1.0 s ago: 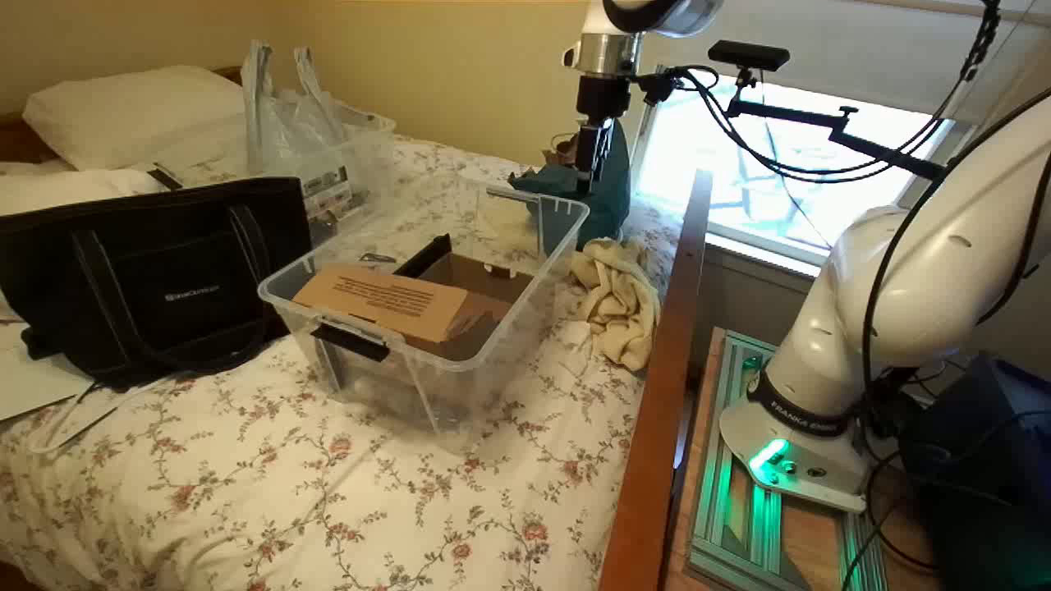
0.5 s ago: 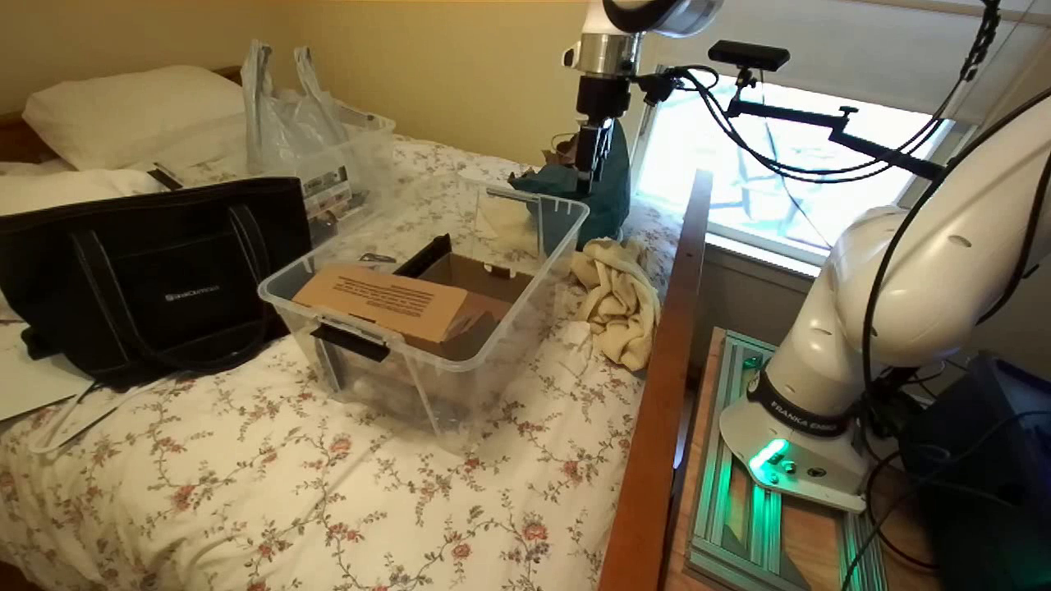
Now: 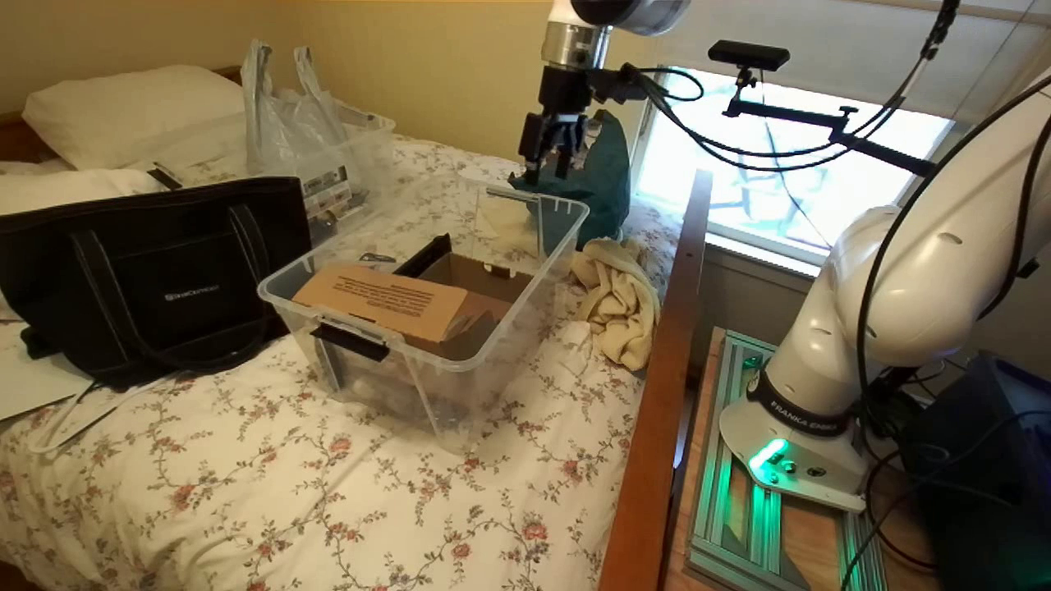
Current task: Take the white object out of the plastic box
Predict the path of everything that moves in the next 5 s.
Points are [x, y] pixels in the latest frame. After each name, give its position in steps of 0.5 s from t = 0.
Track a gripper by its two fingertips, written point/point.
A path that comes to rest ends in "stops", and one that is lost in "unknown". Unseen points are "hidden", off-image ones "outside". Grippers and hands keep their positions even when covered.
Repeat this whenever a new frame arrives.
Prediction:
gripper: [561, 178]/[533, 185] [503, 193]/[463, 197] [503, 205]/[461, 209] [502, 219]/[459, 221] [484, 251]/[441, 258] [478, 267]/[436, 275] [480, 272]/[438, 281] [477, 287]/[437, 294] [472, 301]/[433, 306] [467, 314]/[428, 317] [464, 325]/[436, 329]

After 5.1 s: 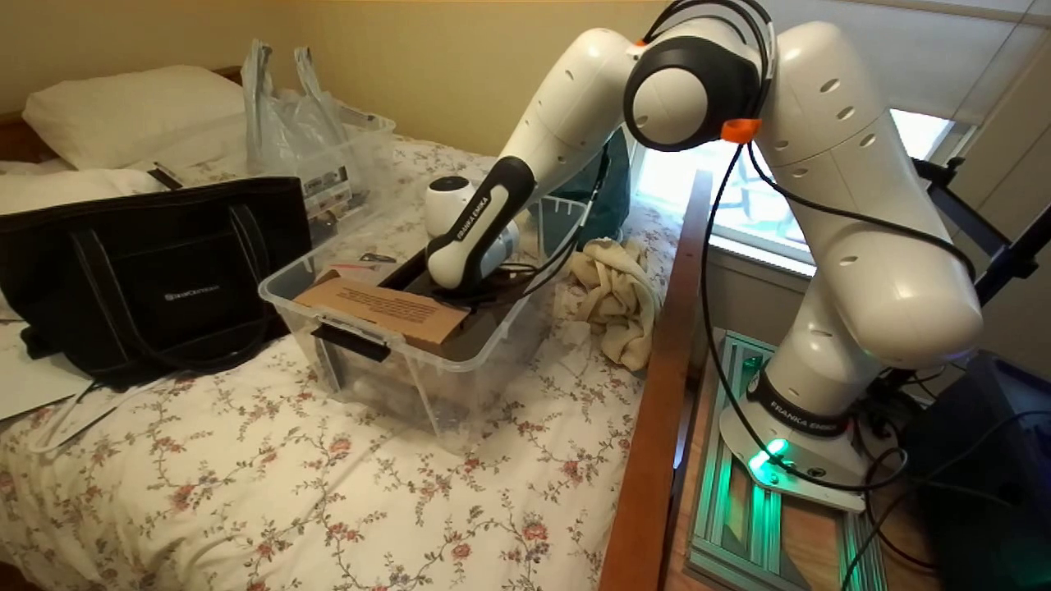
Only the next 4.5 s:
small white object: hidden hidden hidden hidden [435, 241] [395, 198] [363, 179] [351, 187] hidden hidden
gripper: [460, 326]/[437, 329] [448, 325]/[445, 325] [445, 306]/[444, 306] [454, 270]/[454, 270] [429, 222]/[428, 222] [390, 179]/[390, 179] [359, 161]/[359, 161] [358, 178]/[337, 176] [370, 172]/[325, 170] [393, 188]/[351, 198]

